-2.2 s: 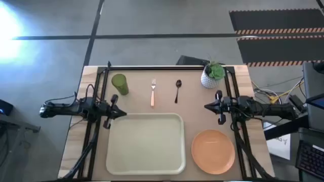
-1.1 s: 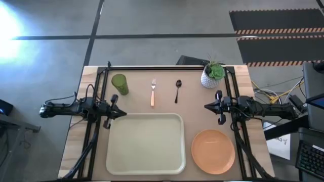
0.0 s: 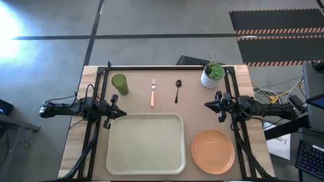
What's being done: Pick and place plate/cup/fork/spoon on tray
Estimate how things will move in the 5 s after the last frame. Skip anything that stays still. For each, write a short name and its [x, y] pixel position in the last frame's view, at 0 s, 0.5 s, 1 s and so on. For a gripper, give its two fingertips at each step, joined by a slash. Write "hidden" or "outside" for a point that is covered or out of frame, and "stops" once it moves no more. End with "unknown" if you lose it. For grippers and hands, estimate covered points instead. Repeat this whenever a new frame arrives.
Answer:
robot's left gripper: [126, 114]/[126, 114] [126, 114]/[126, 114] [99, 103]/[99, 103] [89, 96]/[89, 96] [90, 88]/[90, 88] [90, 87]/[90, 87] [91, 87]/[91, 87] [93, 88]/[93, 88] stops
robot's right gripper: [204, 105]/[204, 105] [210, 92]/[210, 92] [211, 90]/[211, 90] [219, 88]/[218, 88] [215, 85]/[215, 85] [210, 104]/[210, 104] [209, 127]/[209, 127] [210, 132]/[210, 131] [209, 133]/[212, 128] [210, 135]/[212, 130] [208, 136]/[209, 131]

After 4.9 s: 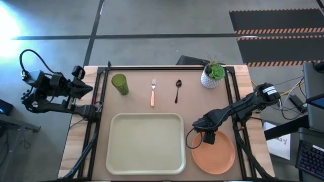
orange plate: [213, 152] [206, 153] [188, 147] [170, 142] [155, 140] [151, 148] [149, 150] [149, 149] [149, 149] [152, 148] [158, 147]
robot's right gripper: [209, 136]/[210, 131] [207, 135]/[207, 134] [205, 126]/[205, 126] [192, 116]/[192, 116] [166, 124]/[166, 124] [159, 129]/[159, 129] [158, 131]/[158, 131] [158, 130]/[158, 128] [172, 126]/[172, 125] [172, 133]/[172, 133] [177, 134]/[177, 134]

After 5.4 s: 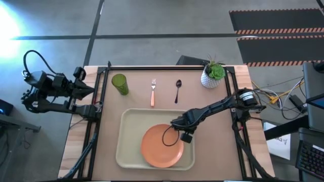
orange plate: [162, 146] [166, 145] [167, 139] [167, 138] [167, 138] [170, 138] [174, 138] stops
beige tray: [156, 139] [159, 138] [160, 138] [160, 138] [160, 138] [163, 138] [167, 139] stops
robot's left gripper: [95, 90]/[95, 90] [95, 90]/[95, 90] [95, 90]/[95, 90] [95, 90]/[95, 90] [95, 90]/[95, 90] [95, 90]/[95, 90] [95, 90]/[95, 90] [98, 86]/[98, 86] [120, 77]/[121, 81] [115, 82]/[119, 87] [118, 80]/[121, 85]
robot's right gripper: [189, 130]/[189, 130] [184, 134]/[184, 134] [190, 142]/[190, 142] [191, 146]/[191, 146] [188, 147]/[188, 147] [194, 150]/[194, 150] [201, 148]/[201, 148] [199, 146]/[199, 146] [182, 120]/[182, 120] [180, 108]/[180, 108] [180, 110]/[180, 110]

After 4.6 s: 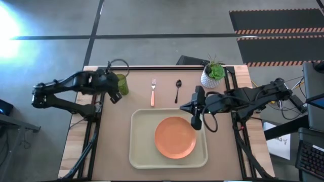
green cup: [120, 84] [120, 84] [120, 84] [119, 84] [119, 87] [127, 96] [135, 109] [138, 119] [141, 121] [140, 121] [138, 120]
robot's left gripper: [115, 81]/[119, 87] [117, 80]/[120, 84] [123, 82]/[125, 86] [124, 82]/[126, 87] [121, 86]/[121, 86] [123, 97]/[123, 97] [131, 113]/[131, 113] [136, 121]/[136, 121] [139, 123]/[139, 123] [139, 121]/[139, 121] [138, 123]/[138, 123]

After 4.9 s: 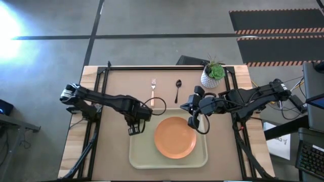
green cup: [137, 120] [142, 122] [141, 122] [140, 123] [146, 124] [143, 123] stops
robot's left gripper: [137, 123]/[137, 123] [141, 123]/[141, 123] [140, 124]/[140, 124] [142, 126]/[142, 126] [146, 126]/[146, 126] [141, 125]/[141, 125] [141, 125]/[141, 125] [143, 125]/[143, 126] [146, 124]/[147, 128] [147, 124]/[147, 128] [151, 122]/[151, 126]

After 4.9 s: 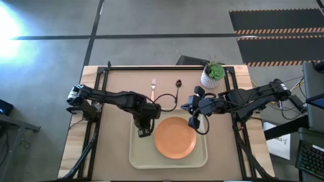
orange plate: [175, 138] [175, 138] [175, 138] [175, 138] [175, 138] [175, 138] [173, 139] [172, 139] [171, 139] [170, 140] [169, 141]
robot's left gripper: [150, 123]/[150, 127] [154, 100]/[154, 104] [136, 88]/[136, 88] [126, 85]/[126, 85] [126, 88]/[126, 88] stops
robot's right gripper: [181, 107]/[181, 107] [184, 108]/[184, 108] [193, 98]/[193, 98] [195, 105]/[195, 105] [192, 111]/[192, 111] [193, 114]/[193, 114] [187, 123]/[187, 123] [186, 124]/[186, 124] [185, 124]/[185, 124] [181, 123]/[181, 123] [184, 123]/[184, 123]

